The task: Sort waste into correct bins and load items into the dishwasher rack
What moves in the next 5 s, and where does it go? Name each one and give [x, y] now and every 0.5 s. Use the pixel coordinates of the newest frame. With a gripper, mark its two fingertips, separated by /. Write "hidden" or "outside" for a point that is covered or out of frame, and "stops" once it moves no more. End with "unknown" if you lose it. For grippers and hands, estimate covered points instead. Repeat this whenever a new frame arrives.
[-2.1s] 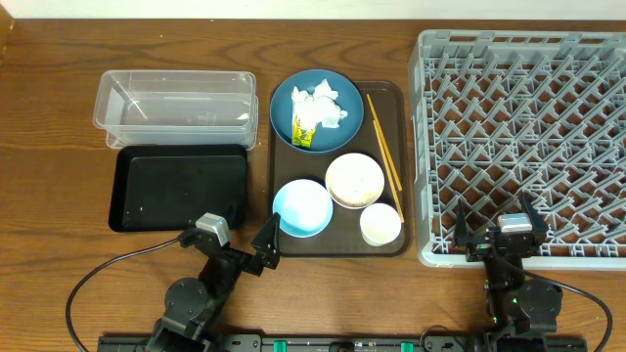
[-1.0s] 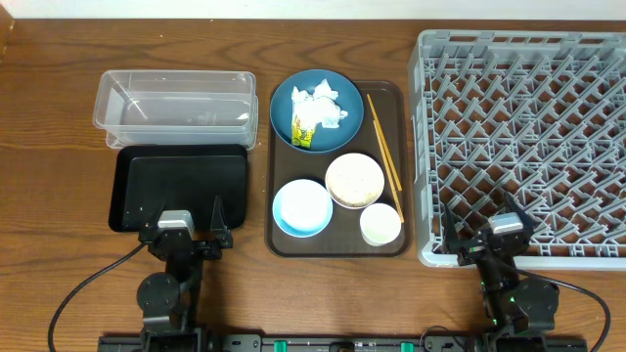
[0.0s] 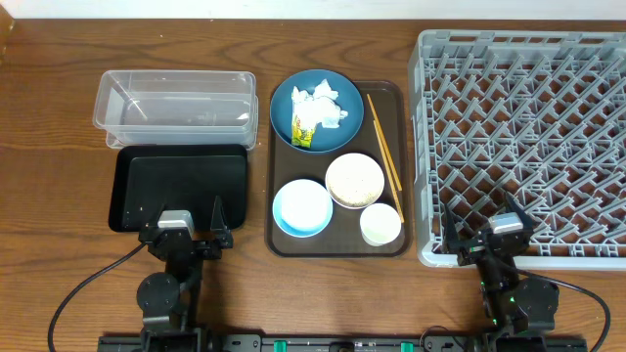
crumpled white napkin: [319, 106] [319, 106] [319, 106] [319, 106] [319, 106] [319, 106] [319, 106] [319, 106] [319, 106] [320, 108] [304, 90]
yellow-green wrapper: [302, 131] [302, 131] [302, 131] [302, 131] [302, 131] [302, 131] [302, 131] [302, 131] [302, 131] [304, 129] [297, 115]
robot's left gripper: [168, 200]/[218, 199] [168, 200]/[218, 199] [168, 200]/[218, 199] [168, 200]/[218, 199] [173, 177]/[224, 182] [199, 111]/[250, 126] [257, 79]/[299, 100] [289, 82]/[328, 101] [292, 98]/[331, 106] [298, 110]/[323, 114] [309, 94]/[310, 95]
robot's right gripper: [447, 205]/[502, 194] [447, 205]/[502, 194] [447, 205]/[502, 194] [447, 204]/[502, 193] [453, 198]/[512, 186] [456, 177]/[514, 162] [445, 154]/[497, 139] [442, 159]/[493, 145] stops

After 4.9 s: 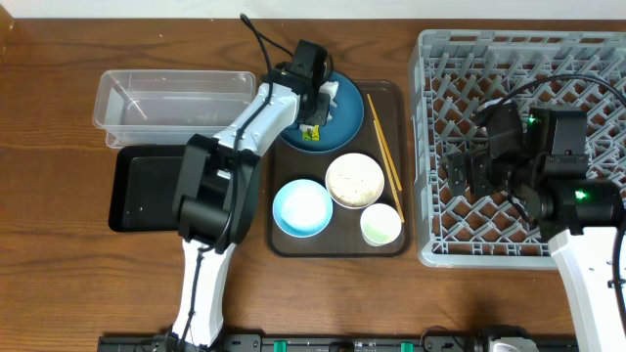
crumpled white napkin: [319, 104] [245, 35] [215, 78] [202, 100] [197, 109] hidden [196, 109] stops
yellow-green wrapper: [310, 126] [245, 69] [216, 102] [223, 116] [231, 121] hidden [231, 121] stops
robot's left gripper: [310, 108]/[311, 108] [224, 40]/[225, 40] [186, 79]/[206, 73] [180, 85]/[212, 76] [170, 97]/[210, 91] [232, 147]/[269, 149] [316, 184]/[344, 204] [344, 210]/[366, 225] [352, 208]/[370, 214] [355, 212]/[370, 216] [359, 218]/[369, 220]

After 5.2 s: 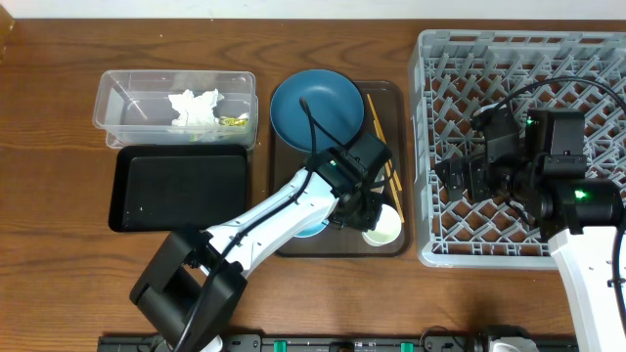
white cup: [381, 224] [366, 208] [352, 158] [340, 128] [339, 129] [343, 132] [345, 129] [343, 128] [358, 120] [406, 101] [436, 129]
robot's left gripper: [362, 219]/[370, 221] [348, 204]/[349, 204] [318, 126]/[319, 126] [320, 130]/[320, 130] [322, 132]/[322, 132] [322, 130]/[323, 130] [322, 125]/[323, 125] [323, 125]/[323, 124] [323, 125]/[325, 124] [321, 123]/[324, 122] [286, 136]/[293, 135]
robot's right gripper: [437, 167]/[486, 154] [433, 154]/[482, 142] [394, 113]/[413, 91] [367, 135]/[370, 102] [367, 148]/[363, 110] [375, 152]/[367, 111] [361, 148]/[354, 115] [352, 144]/[346, 117] [350, 143]/[345, 118] [417, 109]/[419, 100] [446, 140]/[467, 144]

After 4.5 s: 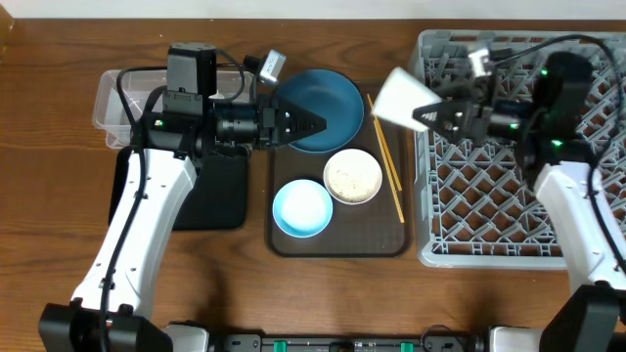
white cup: [406, 101] [436, 129] [466, 158] [496, 187] [497, 193] [476, 203] stops
robot's left gripper: [321, 123]/[324, 122] [286, 136]/[293, 135] [245, 146]/[254, 145] [240, 149]/[249, 148] [240, 151]/[249, 150] [240, 151]/[249, 150] [240, 151]/[249, 150] [258, 169]/[280, 173] [300, 207]/[322, 223] [321, 223]/[336, 242] [318, 226]/[325, 235]
robot's right gripper: [417, 109]/[419, 100] [446, 140]/[467, 144] [499, 172]/[531, 181] [487, 182]/[517, 190] [488, 187]/[518, 194] [478, 187]/[525, 197] [479, 171]/[529, 182] [468, 107]/[523, 115] [459, 103]/[513, 108] stops

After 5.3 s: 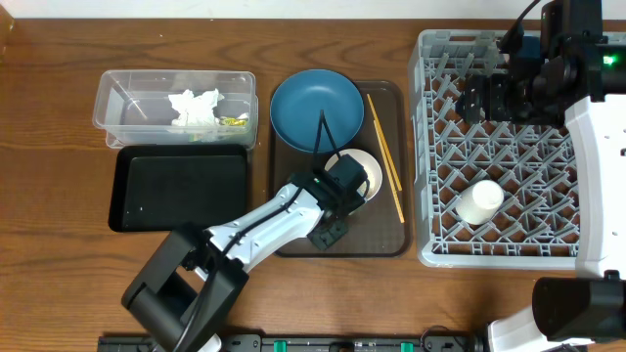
white bowl: [352, 176] [352, 176] [352, 176] [347, 176] [346, 176] [346, 176] [346, 176] [346, 176] [346, 176] [345, 175] [338, 171]
light blue bowl: hidden [297, 201] [297, 201] [289, 182] [287, 177] [287, 176] [287, 176] [287, 176] [287, 176] [286, 177] [281, 180]
leftover rice: [352, 178] [352, 178] [352, 178] [347, 178] hidden hidden [346, 178] [346, 178] [346, 178] [345, 177] [338, 173]
robot's left gripper: [318, 223]/[324, 232] [318, 221]/[320, 224] [318, 220]/[320, 223] [304, 198]/[308, 200] [298, 180]/[316, 191] [339, 188]/[356, 210] [356, 200]/[367, 225] [356, 191]/[367, 215] [346, 190]/[353, 205] [348, 190]/[353, 200] [352, 195]/[352, 196]

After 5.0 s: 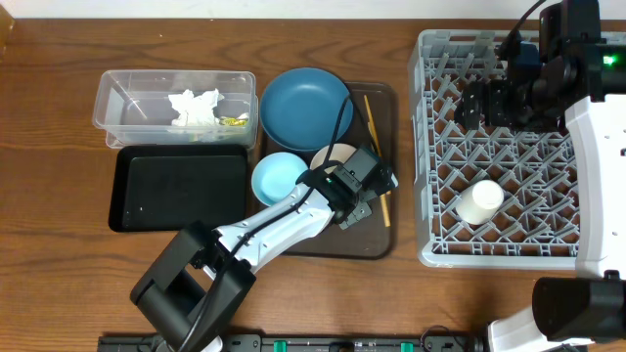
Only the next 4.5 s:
white bowl: [338, 171] [344, 170] [301, 143] [213, 159] [215, 161] [206, 154] [194, 147] [185, 148] stops
leftover rice: [338, 173] [343, 172] hidden [210, 163] [205, 173] [196, 187] [190, 189] stops
robot's left gripper: [352, 195]/[352, 196] [365, 191]/[365, 192] [317, 160]/[318, 161] [225, 150]/[226, 150] [212, 149]/[212, 149] [197, 142]/[197, 141] [180, 136]/[180, 136] [167, 136]/[167, 136] stops

